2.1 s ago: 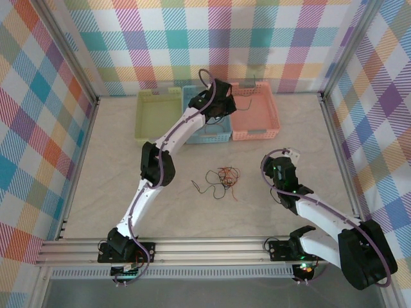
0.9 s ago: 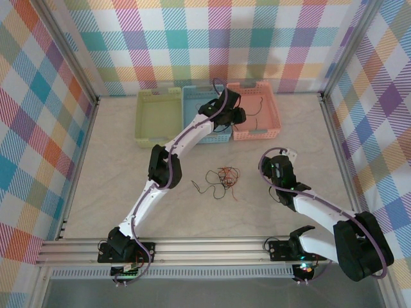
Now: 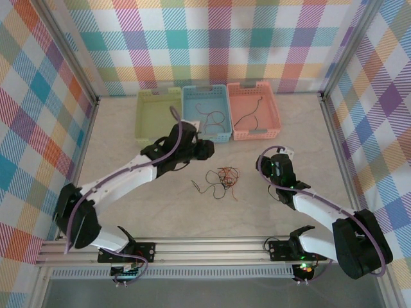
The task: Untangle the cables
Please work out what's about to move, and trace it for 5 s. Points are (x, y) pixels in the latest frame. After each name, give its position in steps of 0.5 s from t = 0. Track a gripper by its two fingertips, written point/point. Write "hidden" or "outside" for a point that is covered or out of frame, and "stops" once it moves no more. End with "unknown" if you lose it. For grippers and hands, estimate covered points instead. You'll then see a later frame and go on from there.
black cable: (213, 184) (213, 184) (213, 184) (213, 184) (212, 182) (211, 180) (210, 178) (211, 175) (212, 172) (212, 169) (208, 164)
robot's left gripper: (204, 146)/(212, 146) (186, 172)/(196, 171) (188, 180)/(198, 179) (189, 188)/(198, 187) (195, 183)/(201, 182) (197, 178)/(197, 178) (202, 164)/(202, 164) (202, 165)/(203, 165) (204, 166)/(204, 166) (204, 167)/(204, 167) (202, 160)/(202, 160)
robot's right gripper: (262, 158)/(276, 163) (250, 156)/(263, 158) (241, 158)/(252, 158) (239, 157)/(249, 157) (238, 158)/(249, 157) (239, 157)/(249, 157) (237, 157)/(248, 154) (228, 163)/(237, 156) (213, 170)/(219, 157) (202, 170)/(206, 159) (203, 167)/(206, 162)

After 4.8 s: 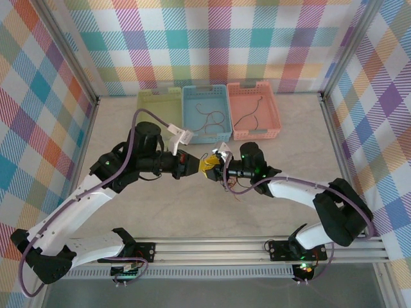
black cable: (213, 167) (202, 159) (193, 155) (190, 150) (189, 144) (190, 137) (190, 131) (157, 118) (147, 110) (161, 91) (153, 112)
robot's left gripper: (204, 163)/(204, 164) (195, 155)/(195, 155) (168, 153)/(168, 153) (157, 151)/(157, 151) (157, 139)/(157, 139) (168, 117)/(168, 117) (156, 86)/(157, 86) (138, 64)/(138, 64) (129, 48)/(130, 47) (129, 35)/(129, 35) (154, 74)/(155, 74)
robot's right gripper: (202, 169)/(205, 162) (205, 165)/(208, 161) (215, 158)/(217, 156) (223, 155)/(224, 155) (228, 155)/(229, 155) (222, 157)/(230, 154) (220, 158)/(232, 153) (223, 157)/(240, 152) stops

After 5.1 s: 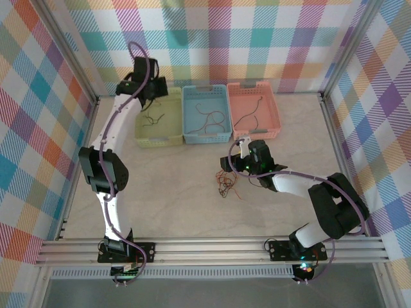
black cable: (152, 115) (154, 123) (157, 124) (160, 123) stops
orange cable: (227, 180) (227, 180) (227, 180) (227, 180) (227, 180) (227, 180) (227, 180) (225, 177) (222, 173) (219, 175) (219, 176)
black cable: (225, 186) (225, 186) (225, 186) (225, 186) (225, 186) (225, 186) (225, 186) (221, 185) (218, 185) (214, 185) (215, 186)
robot's left gripper: (158, 87)/(158, 87) (155, 112)/(159, 110) (153, 114)/(163, 109) (201, 164)/(209, 163) (213, 170)/(220, 170) (220, 175)/(225, 175) (222, 175)/(222, 175) (221, 166)/(221, 166) (215, 159)/(215, 159) (213, 162)/(213, 162) (215, 163)/(215, 164)
robot's right gripper: (222, 159)/(238, 153) (222, 159)/(237, 154) (222, 159)/(237, 154) (227, 156)/(239, 154) (234, 153)/(244, 152) (235, 153)/(244, 152) (235, 153)/(244, 153) (234, 154)/(243, 154) (229, 154)/(237, 151) (219, 159)/(226, 153) (215, 165)/(221, 157)

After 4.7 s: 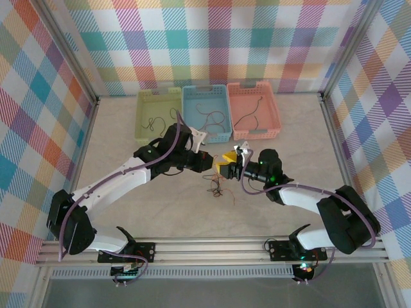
orange cable: (218, 175) (219, 177) (221, 178) (223, 178) (222, 171) (219, 162) (217, 153) (213, 146) (209, 143) (199, 141) (175, 136)
black cable: (215, 185) (215, 186) (215, 186) (217, 186) (220, 186) (217, 182) (220, 178) (217, 173) (214, 168) (209, 166) (182, 174)
robot's left gripper: (214, 163)/(214, 163) (217, 165)/(217, 165) (219, 167)/(219, 167) (220, 166)/(220, 166) (215, 160)/(215, 160) (208, 149)/(208, 149) (198, 143)/(198, 144) (182, 135)/(183, 135) (170, 129)/(171, 130) (147, 118)/(148, 118) (130, 106)/(131, 106)
robot's right gripper: (217, 163)/(223, 156) (214, 165)/(220, 157) (212, 162)/(217, 155) (215, 159)/(220, 155) (223, 154)/(226, 153) (233, 154)/(236, 154) (243, 153)/(246, 153) (256, 154)/(261, 156) (266, 159)/(272, 162) (273, 162)/(278, 167) (274, 163)/(279, 167)

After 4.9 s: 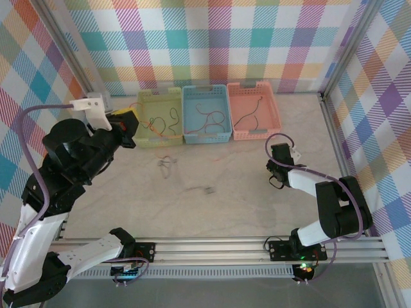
orange cable: (173, 135) (184, 138) (194, 141) (199, 144) (202, 148) (204, 151) (199, 147) (191, 143) (172, 136) (144, 128) (146, 125)
black cable: (182, 175) (182, 174) (183, 173) (185, 174) (187, 175) (190, 176) (188, 174) (187, 172) (184, 175) (176, 182) (145, 212)
robot's left gripper: (134, 109)/(134, 109) (155, 103)/(155, 103) (183, 112)/(183, 112) (195, 118)/(195, 118) (197, 121)/(197, 121) (197, 122)/(198, 122) (198, 121)/(198, 121) (187, 98)/(187, 98) (164, 84)/(164, 84) (115, 75)/(115, 75) (122, 66)/(123, 66)
robot's right gripper: (274, 163)/(279, 167) (266, 158)/(271, 161) (216, 156)/(221, 149) (196, 152)/(200, 139) (189, 148)/(192, 133) (186, 143)/(190, 130) (181, 150)/(183, 143) (188, 161)/(190, 156) (200, 155)/(201, 153) (214, 148)/(215, 148) (221, 146)/(224, 145)

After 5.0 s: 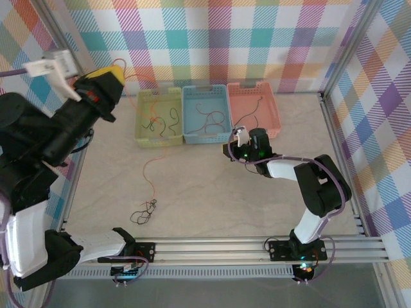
orange cable: (146, 125) (170, 99) (193, 74) (199, 67) (203, 87) (206, 113) (206, 117) stops
robot's left gripper: (122, 67)/(122, 67) (160, 55)/(160, 55) (184, 17)/(185, 17) (180, 5)/(181, 5) (193, 23)/(193, 23) (199, 90)/(205, 89) (170, 114)/(186, 111) (144, 162)/(163, 156) (144, 192)/(161, 184) (146, 206)/(163, 199) (147, 209)/(155, 206)
robot's right gripper: (222, 146)/(224, 145) (232, 141)/(237, 140) (240, 143)/(245, 142) (239, 144)/(244, 143) (237, 145)/(242, 144) (236, 145)/(241, 145) (235, 146)/(240, 145) stops

